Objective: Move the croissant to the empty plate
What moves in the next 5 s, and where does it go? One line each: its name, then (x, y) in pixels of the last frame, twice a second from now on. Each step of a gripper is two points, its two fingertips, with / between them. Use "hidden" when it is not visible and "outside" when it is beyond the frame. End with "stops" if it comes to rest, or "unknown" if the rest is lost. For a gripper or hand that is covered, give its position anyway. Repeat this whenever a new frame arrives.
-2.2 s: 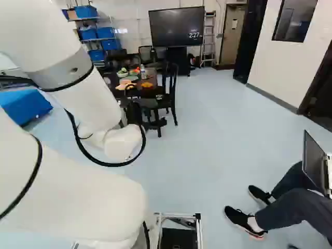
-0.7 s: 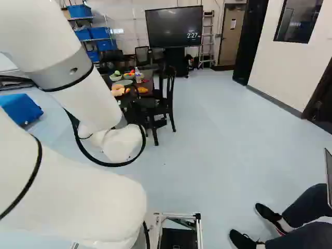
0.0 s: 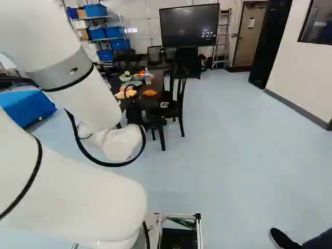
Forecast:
golden croissant: (150, 93) (162, 95) (161, 98) (160, 101) (158, 104) (157, 108) (155, 111) stops
black gripper with red fingertips: (140, 120)/(163, 119) (140, 120)/(163, 118) (140, 120)/(163, 118) (140, 120)/(163, 118) (140, 120)/(163, 118) (140, 119)/(163, 118) (140, 119)/(163, 118) (140, 119)/(163, 117) (140, 114)/(164, 112) (140, 106)/(163, 104) (140, 101)/(162, 98)

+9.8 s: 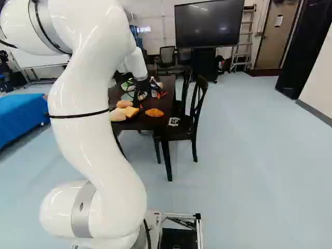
black gripper with red fingertips: (142, 108)/(159, 99) (144, 110)/(158, 98) (144, 110)/(157, 97) (145, 110)/(157, 97) (145, 110)/(156, 97) (145, 111)/(156, 98) (146, 112)/(157, 99) (146, 112)/(157, 99) (147, 114)/(158, 102) stops

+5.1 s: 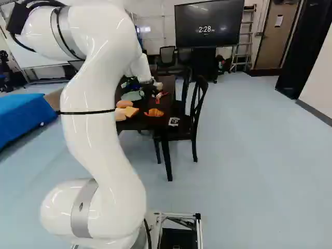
golden croissant: (154, 113) (154, 113) (154, 113) (154, 113) (155, 113) (154, 110) (154, 105) (153, 100) (152, 95) (150, 92) (147, 91)
black gripper with red fingertips: (147, 115)/(158, 104) (148, 115)/(157, 106) (149, 114)/(157, 107) (150, 114)/(156, 108) (150, 114)/(156, 108) (150, 111)/(156, 106) (149, 106)/(155, 100) (148, 101)/(154, 95) (147, 96)/(152, 90) (144, 94)/(149, 88) (141, 92)/(146, 87)

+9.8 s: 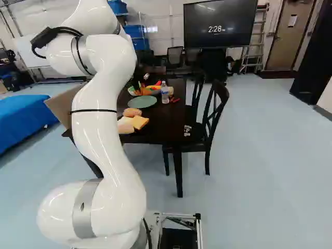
golden croissant: (143, 92) (143, 92) (143, 92) (144, 93) (144, 97) (144, 100) (144, 104) stops
black gripper with red fingertips: (139, 93)/(143, 88) (139, 93)/(143, 88) (139, 93)/(143, 88) (139, 94)/(144, 89) (139, 98)/(144, 92) (140, 102)/(145, 96) (139, 103)/(146, 95) (138, 103)/(146, 94) (137, 99)/(145, 89) (136, 95)/(145, 85) (136, 94)/(145, 84)

